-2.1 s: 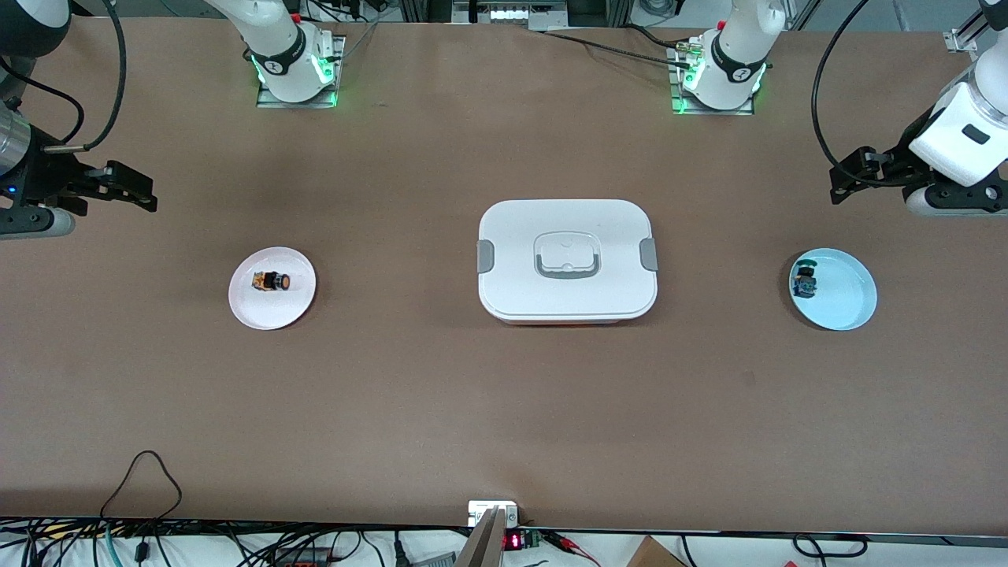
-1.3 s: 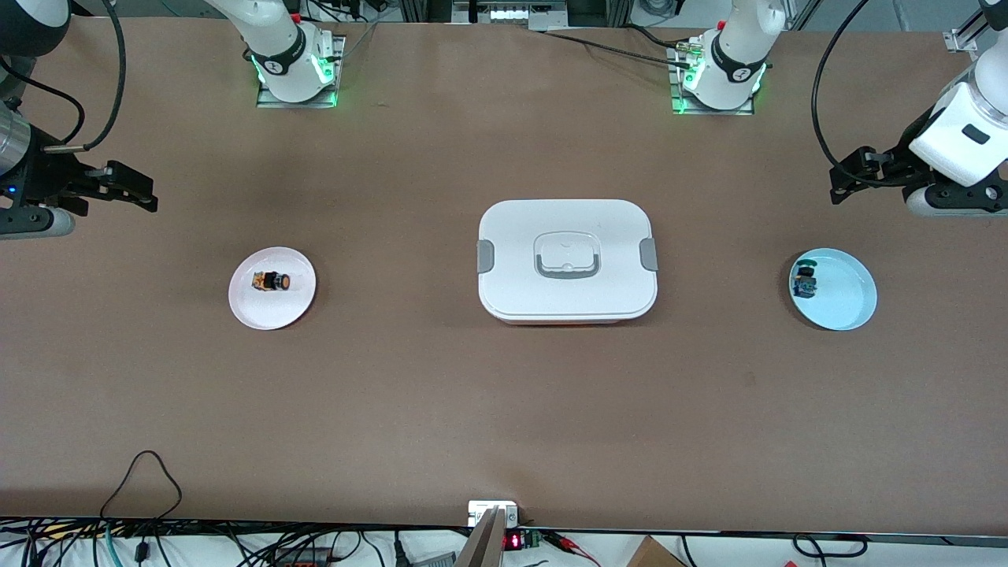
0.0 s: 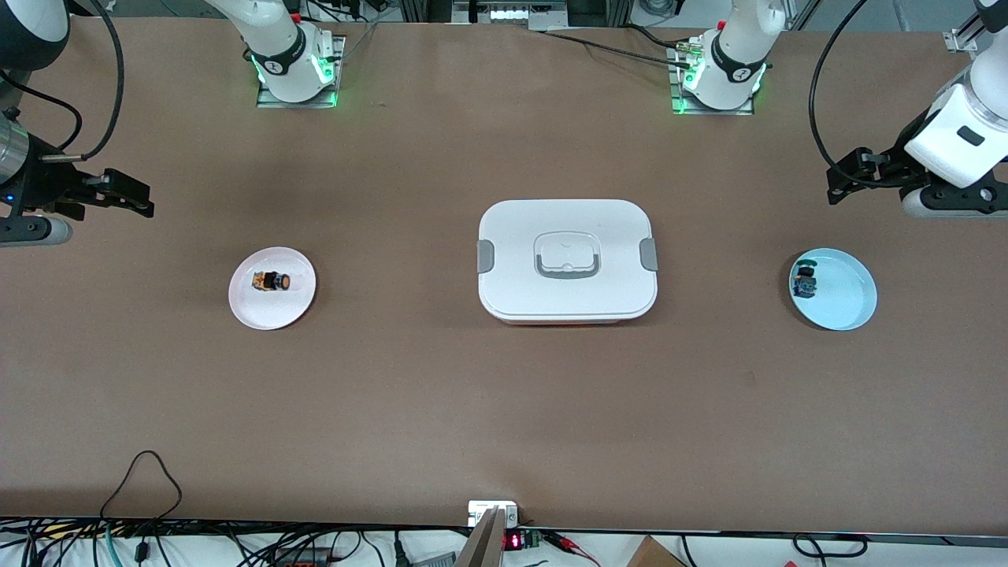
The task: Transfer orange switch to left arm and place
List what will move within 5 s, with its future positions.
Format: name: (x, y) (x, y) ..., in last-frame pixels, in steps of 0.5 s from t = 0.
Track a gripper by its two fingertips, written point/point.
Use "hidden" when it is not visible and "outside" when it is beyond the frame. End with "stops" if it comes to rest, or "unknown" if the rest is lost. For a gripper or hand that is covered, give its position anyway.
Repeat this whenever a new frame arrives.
robot's right gripper: (87, 213)/(149, 210) (95, 211)/(157, 207) (95, 211)/(158, 207) (95, 211)/(157, 207) (94, 211)/(157, 207) (93, 210)/(156, 206) (92, 209)/(155, 206) (97, 212)/(159, 208) (101, 220)/(161, 217) (111, 237)/(170, 234) (157, 266)/(211, 262)

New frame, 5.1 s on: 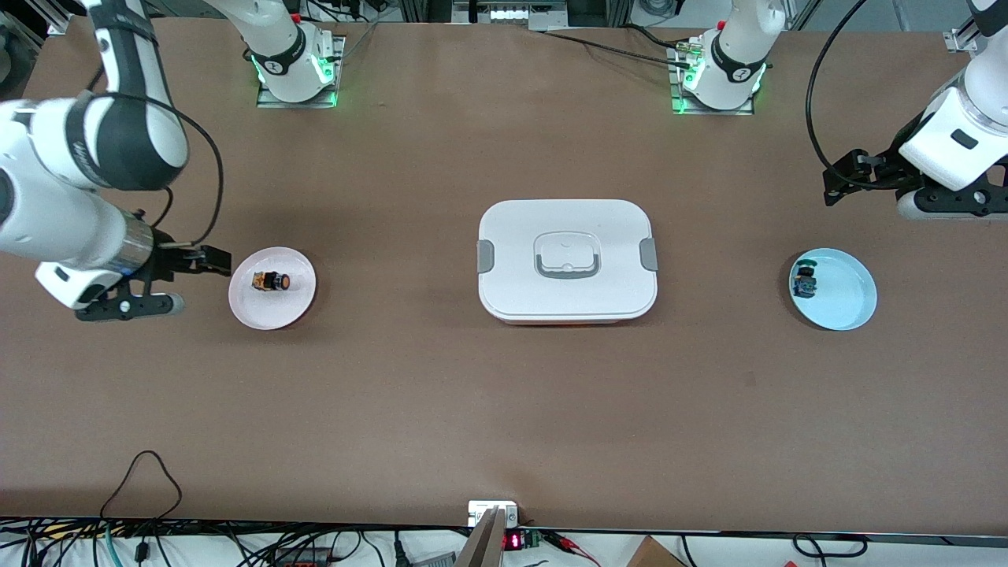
orange switch: (271, 282) (271, 282) (271, 282) (271, 282) (271, 282) (273, 284) (275, 287) (261, 293) (305, 285) (366, 261) (442, 232)
robot's left gripper: (828, 200)/(893, 200) (827, 200)/(892, 200) (824, 200)/(889, 201) (815, 201)/(880, 202) (801, 202)/(865, 205) (799, 201)/(863, 205) (798, 202)/(862, 206) (805, 203)/(869, 206) (812, 202)/(877, 205) (799, 200)/(862, 204) (739, 179)/(790, 190)
robot's right gripper: (175, 275)/(227, 270) (213, 281)/(258, 278) (235, 281)/(277, 278) (239, 281)/(280, 278) (246, 277)/(286, 274) (257, 276)/(286, 273) (260, 286)/(291, 282) (244, 296)/(278, 285) (296, 291)/(327, 265) (355, 287)/(371, 244) (453, 256)/(454, 208)

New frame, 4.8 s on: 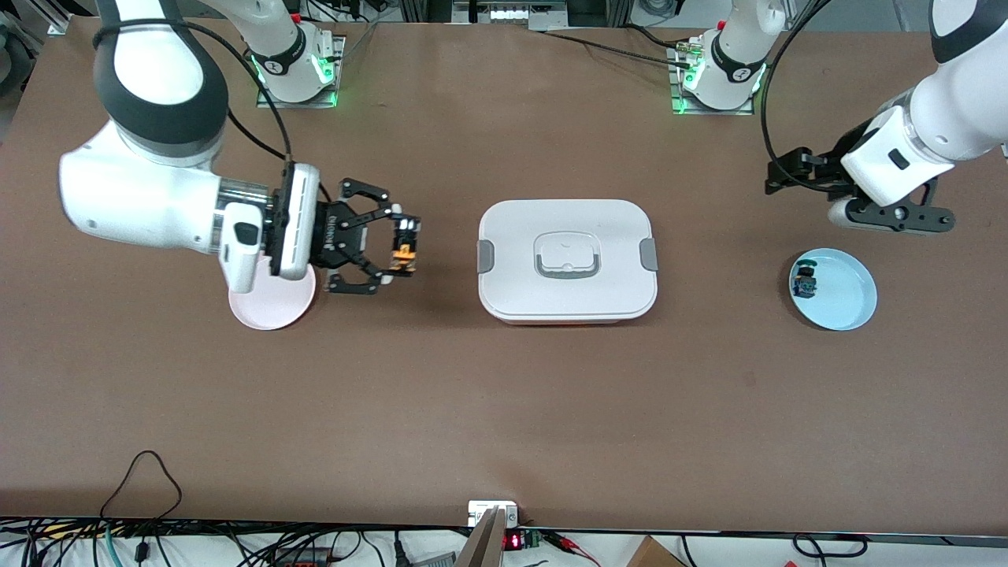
orange switch: (405, 244) (490, 216) (514, 217) (528, 217) (532, 216) (531, 217) (529, 219) (527, 217) (527, 217) (578, 233) (693, 255)
robot's left gripper: (769, 188)/(826, 195) (687, 164)/(724, 183) (615, 200)/(620, 222) (536, 200)/(546, 220) (537, 212)/(543, 230) (538, 215)/(542, 232) (534, 220)/(536, 229) (533, 220)/(535, 229) (531, 221)/(533, 230) (565, 236)/(572, 246) (700, 254)/(713, 266)
robot's right gripper: (411, 270)/(417, 223) (505, 240)/(503, 192) (529, 240)/(527, 194) (542, 238)/(541, 191) (543, 243)/(542, 196) (547, 237)/(545, 190) (542, 241)/(542, 195) (542, 242)/(541, 193) (538, 248)/(537, 185) (524, 259)/(525, 195) (448, 294)/(451, 230)

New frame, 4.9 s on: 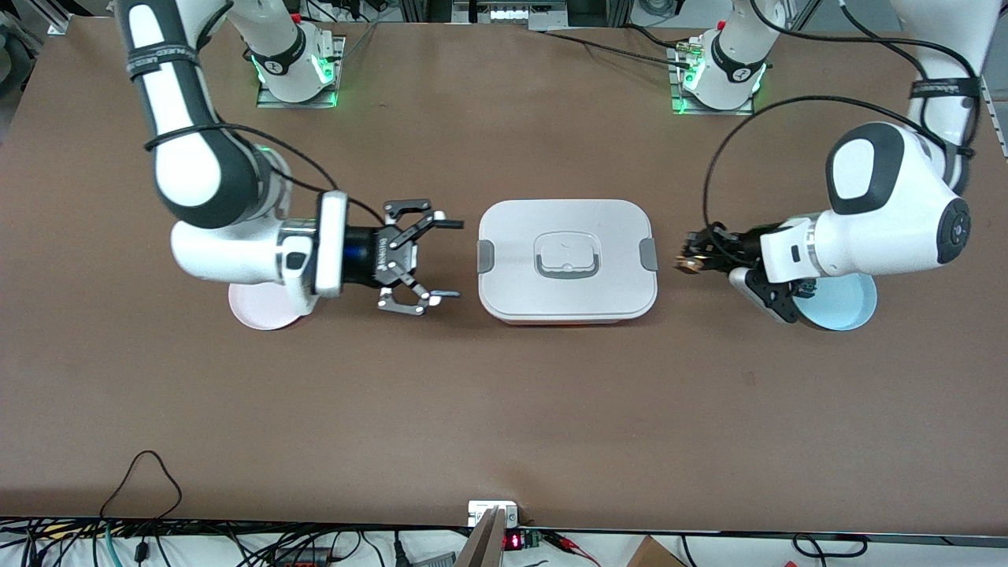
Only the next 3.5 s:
orange switch: (693, 255) hidden (844, 296) stops
robot's left gripper: (681, 251)/(694, 262) (784, 270)/(793, 286) (843, 288)/(847, 306) (836, 284)/(838, 302) (838, 270)/(843, 311) (837, 218)/(866, 261) (828, 199)/(884, 230) (844, 216)/(907, 234)
robot's right gripper: (463, 288)/(466, 224) (403, 292)/(410, 232) (368, 275)/(389, 237) (296, 256)/(335, 237) (185, 246)/(241, 232) (94, 251)/(154, 252) (78, 235)/(139, 236) (74, 226)/(136, 225)

